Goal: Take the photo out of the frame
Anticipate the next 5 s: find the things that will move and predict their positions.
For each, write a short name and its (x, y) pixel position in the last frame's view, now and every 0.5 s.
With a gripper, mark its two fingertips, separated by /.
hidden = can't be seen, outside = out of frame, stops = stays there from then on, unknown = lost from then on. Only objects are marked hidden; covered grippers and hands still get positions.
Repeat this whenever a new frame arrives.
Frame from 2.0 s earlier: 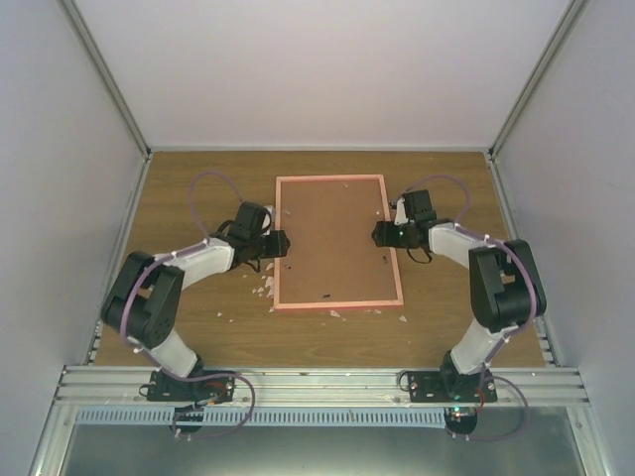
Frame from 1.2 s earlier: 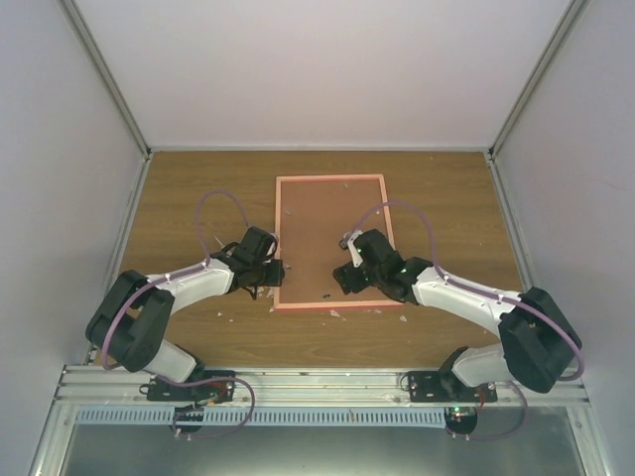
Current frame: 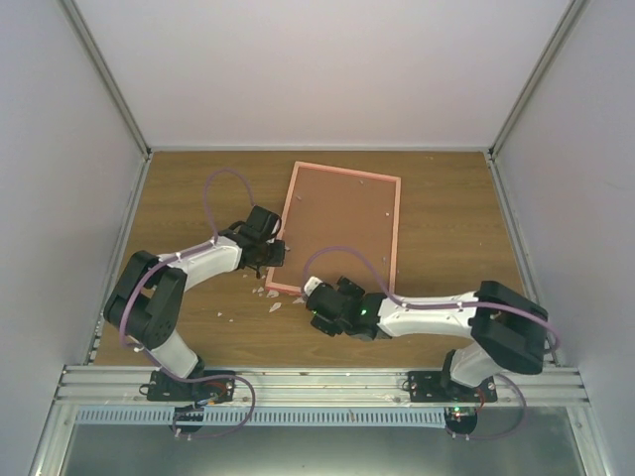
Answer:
pink picture frame: (338, 233) (338, 232) (337, 233) (337, 231) (337, 225) (333, 201) (329, 182) (327, 174) (334, 180) (339, 203) (341, 226)
sunset photo: hidden hidden hidden hidden hidden hidden hidden (320, 172) (329, 181) (336, 205) (339, 228)
white mat board: hidden hidden hidden hidden hidden hidden hidden (321, 172) (330, 181) (336, 205) (339, 228)
brown backing board: (338, 233) (338, 232) (337, 233) (337, 231) (337, 225) (334, 200) (332, 184) hidden hidden hidden hidden
robot's left gripper: (274, 254)/(278, 254) (273, 251)/(277, 252) (272, 252)/(276, 253) (270, 251)/(274, 251) (252, 225)/(265, 224) (215, 198)/(240, 196) (213, 207)/(241, 204) (216, 214)/(244, 211) (218, 216)/(245, 212) (226, 223)/(252, 220) (236, 236)/(260, 232)
robot's right gripper: (320, 314)/(340, 285) (326, 305)/(345, 276) (325, 292)/(340, 271) (330, 287)/(338, 275) (331, 270)/(335, 261) (325, 231)/(331, 222) (338, 189)/(346, 182) (353, 173)/(360, 168) (388, 174)/(393, 173) (399, 191)/(401, 193) (396, 212)/(397, 215)

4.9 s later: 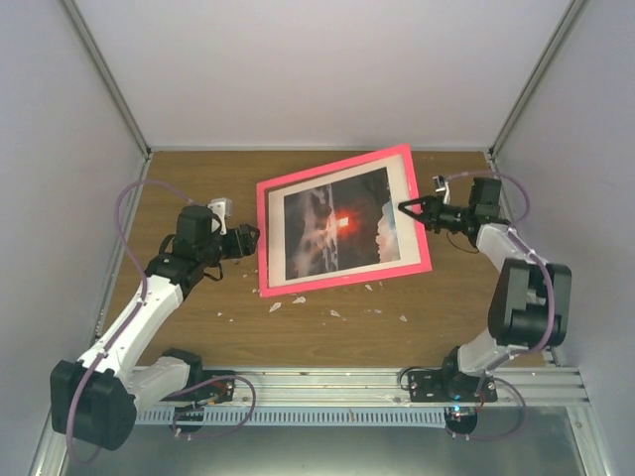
pink picture frame: (340, 222) (343, 240) (359, 239) (363, 240) (363, 241) (363, 241) (362, 239) (355, 233) (344, 234) stops
sunset photo: (339, 224) (338, 241) (356, 241) (361, 242) (361, 242) (361, 242) (360, 241) (355, 234) (346, 233) stops
white mat board: (339, 224) (339, 241) (356, 241) (361, 242) (361, 242) (361, 242) (360, 241) (355, 234) (346, 233) stops
robot's left gripper: (234, 235)/(258, 231) (241, 249)/(264, 245) (258, 257)/(279, 254) (261, 239)/(285, 236) (274, 195)/(300, 198) (283, 188)/(308, 196) (289, 197)/(307, 204) (288, 219)/(304, 223) (301, 265)/(316, 268) (280, 225)/(305, 227) (267, 215)/(292, 218)
robot's right gripper: (399, 207)/(400, 210) (400, 221)/(401, 224) (415, 225)/(419, 230) (432, 223)/(449, 234) (423, 255)/(443, 268) (419, 275)/(437, 288) (418, 277)/(434, 289) (421, 254)/(432, 262) (426, 227)/(438, 234) (422, 232)/(440, 242) (399, 252)/(414, 262)

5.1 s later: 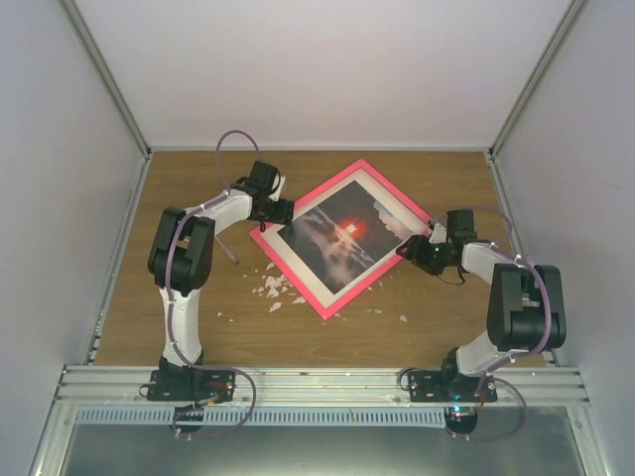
pink picture frame: (343, 236) (346, 235) (368, 243) (375, 248) (376, 249) (377, 249) (378, 247) (379, 244) (368, 241) (351, 243) (336, 247)
sunset photo: (344, 235) (346, 234) (366, 242) (374, 248) stops
white mat board: (344, 235) (346, 234) (366, 242) (375, 248) stops
robot's left gripper: (268, 213)/(293, 217) (276, 220)/(289, 222) (300, 264)/(311, 265) (302, 281)/(321, 283) (306, 260)/(328, 264) (313, 264)/(329, 268) (316, 260)/(324, 262) (317, 256)/(325, 258) (310, 246)/(318, 247) (284, 243)/(292, 244) (264, 239)/(272, 239)
robot's right gripper: (397, 251)/(412, 261) (400, 246)/(409, 252) (418, 229)/(427, 232) (422, 227)/(439, 232) (422, 240)/(442, 246) (427, 251)/(439, 255) (429, 252)/(438, 255) (432, 252)/(440, 254) (426, 246)/(433, 247) (400, 224)/(414, 227) (387, 221)/(406, 225)

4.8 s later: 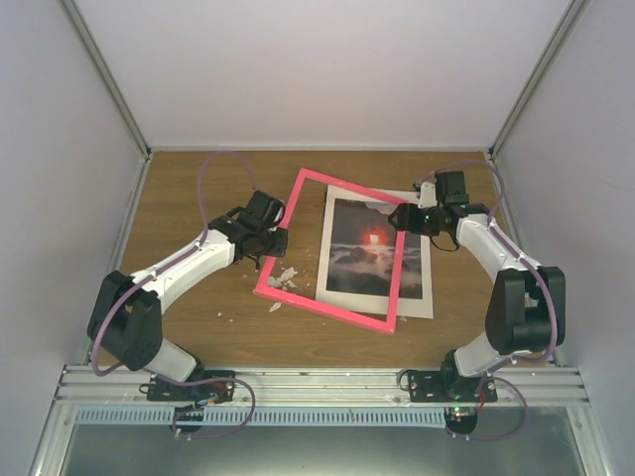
pink picture frame: (341, 247) (328, 248) (329, 248) (329, 250) (324, 255) (300, 249) (244, 237) (222, 234) (213, 231) stops
robot's left gripper: (274, 241)/(281, 242) (262, 246)/(270, 246) (263, 251)/(271, 251) (264, 257)/(276, 258) (265, 259)/(273, 259) (249, 247)/(257, 248) (182, 243)/(190, 242) (165, 250)/(173, 248) (153, 244)/(166, 241) (140, 234)/(168, 226) (235, 222)/(265, 218)
robot's right gripper: (389, 220)/(407, 223) (379, 238)/(398, 243) (375, 249)/(384, 252) (374, 246)/(382, 249) (371, 245)/(378, 247) (358, 232)/(375, 236) (354, 237)/(369, 238) (354, 247)/(369, 247) (356, 248)/(371, 248) (362, 249)/(381, 249) (370, 246)/(393, 246)

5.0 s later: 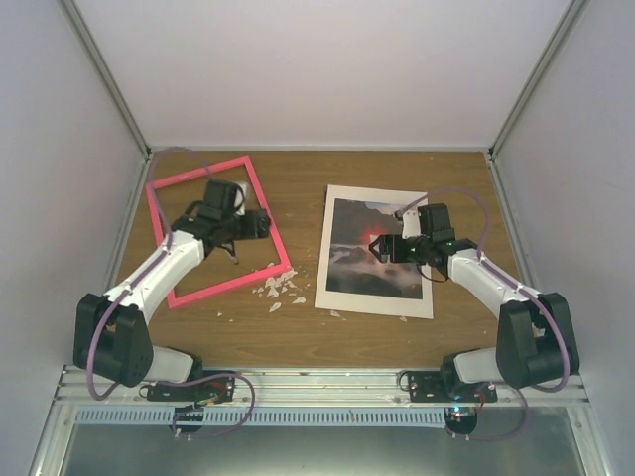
white mat board: (376, 249) (376, 249) (376, 249) (376, 249) (373, 249) (369, 247) (365, 245) (364, 244) (366, 242) (367, 241) (370, 235)
robot's left gripper: (240, 224)/(270, 221) (301, 274)/(327, 277) (307, 282)/(333, 284) (307, 284)/(333, 286) (308, 283)/(334, 286) (309, 281)/(335, 283) (310, 281)/(336, 283) (303, 278)/(331, 281) (291, 299)/(319, 300) (303, 302)/(331, 305) (304, 279)/(333, 281)
robot's right gripper: (370, 248)/(393, 247) (390, 261)/(422, 268) (414, 268)/(444, 284) (404, 268)/(433, 282) (401, 268)/(428, 282) (399, 265)/(425, 278) (394, 260)/(416, 272) (396, 266)/(420, 279) (393, 268)/(418, 280) (392, 269)/(417, 281) (395, 266)/(422, 277)

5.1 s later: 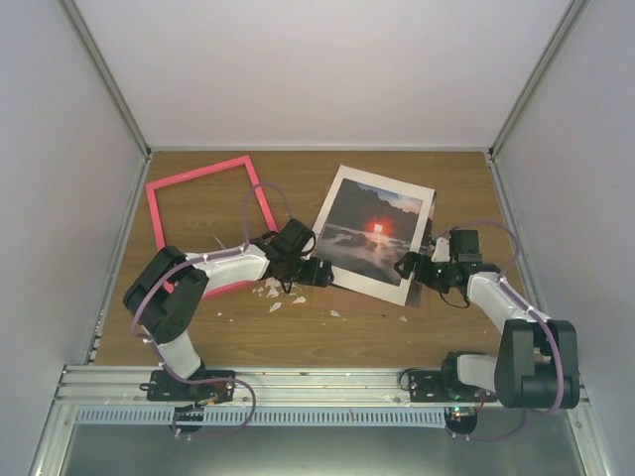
robot's left gripper: (305, 276)/(333, 279) (303, 271)/(331, 272) (304, 269)/(331, 267) (310, 275)/(334, 270) (307, 270)/(331, 266) (303, 274)/(329, 270) (306, 273)/(331, 270) (296, 275)/(320, 269) stops
robot's right gripper: (395, 266)/(422, 277) (392, 265)/(418, 275) (386, 266)/(411, 275) (383, 265)/(407, 274) (386, 265)/(411, 274) (384, 262)/(409, 273) (373, 255)/(395, 265) (374, 244)/(398, 251) (374, 251)/(397, 258) stops

